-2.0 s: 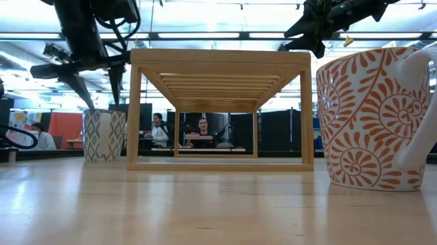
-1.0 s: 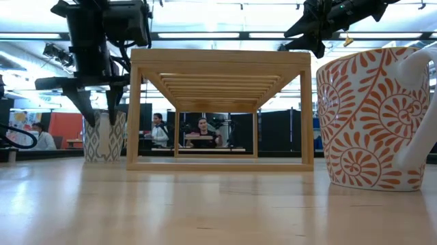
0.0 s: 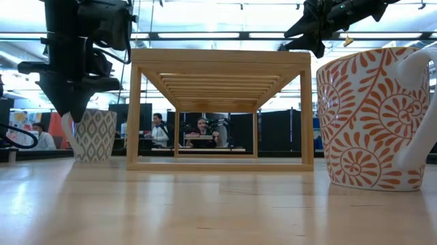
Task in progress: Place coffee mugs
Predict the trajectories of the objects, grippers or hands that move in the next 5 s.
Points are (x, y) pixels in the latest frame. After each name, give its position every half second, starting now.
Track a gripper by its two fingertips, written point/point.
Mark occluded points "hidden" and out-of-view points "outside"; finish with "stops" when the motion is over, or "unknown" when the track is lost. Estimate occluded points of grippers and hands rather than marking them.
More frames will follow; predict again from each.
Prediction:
white mug with grey diamond pattern: (93, 135) (94, 135) (94, 135) (98, 131) (106, 115) (115, 94) (135, 79) (162, 67) (189, 55) (200, 64) (197, 69)
robot's left gripper: (67, 117)/(77, 121) (69, 118)/(76, 120) (70, 118)/(75, 120) (76, 111)/(80, 113) (76, 107)/(81, 109) (82, 87)/(86, 88) (112, 42)/(115, 41) (154, 9)/(157, 7) (176, 29)/(178, 28) (182, 55)/(184, 55) (178, 57)/(181, 57)

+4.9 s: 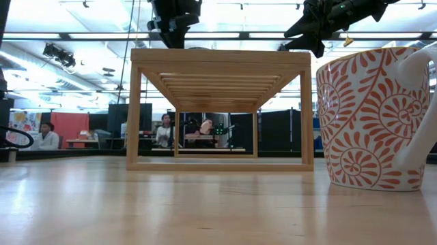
robot's left gripper: (178, 57)/(181, 57) (178, 57)/(181, 57) (177, 57)/(183, 58) (177, 56)/(182, 57) (176, 27)/(181, 25) (150, 23)/(153, 19) (153, 41)/(156, 37) (156, 39)/(159, 34) stops
robot's right gripper: (285, 36)/(286, 45) (285, 36)/(286, 45) (285, 36)/(286, 46) (285, 36)/(286, 46) (285, 36)/(286, 45) (294, 6)/(290, 22) outside outside outside outside outside

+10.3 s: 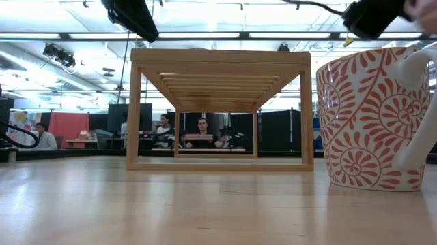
pink mug: (433, 7) (391, 31) (370, 62) (349, 94) (335, 118) hidden hidden hidden hidden hidden hidden
robot's right gripper: outside (358, 47)/(364, 49) (333, 74)/(338, 75) (326, 100)/(330, 101) (329, 117)/(334, 117) (333, 127)/(338, 128) (331, 126)/(339, 128) (330, 126)/(340, 128) (339, 129)/(350, 130) (350, 128)/(360, 130) (336, 108)/(342, 112)

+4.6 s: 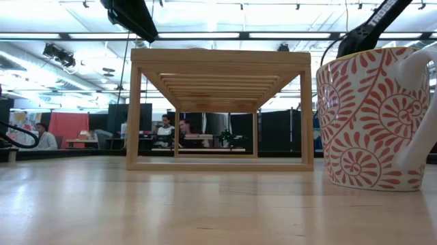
robot's right gripper: (354, 128)/(363, 130) (332, 102)/(336, 105) (327, 87)/(327, 91) (323, 80)/(319, 83) (317, 104)/(312, 105) (324, 110)/(318, 111) (325, 121)/(320, 122) (325, 122)/(325, 122) (332, 122)/(332, 122) (338, 119)/(339, 119) (340, 119)/(342, 119)

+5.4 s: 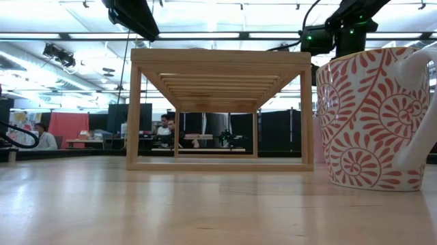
pink mug: (335, 138) (335, 138) (335, 138) (335, 138) (335, 138) (335, 138) (335, 138) (335, 138) (335, 138) (335, 127) (309, 64)
robot's right gripper: (340, 119)/(342, 119) (337, 119)/(345, 119) (340, 117)/(348, 117) (348, 86)/(354, 90) (371, 97)/(374, 100) (364, 127)/(366, 127) (357, 128)/(360, 127) (359, 137)/(361, 136) (359, 137)/(360, 137) (358, 127)/(359, 127) (331, 61)/(332, 63)

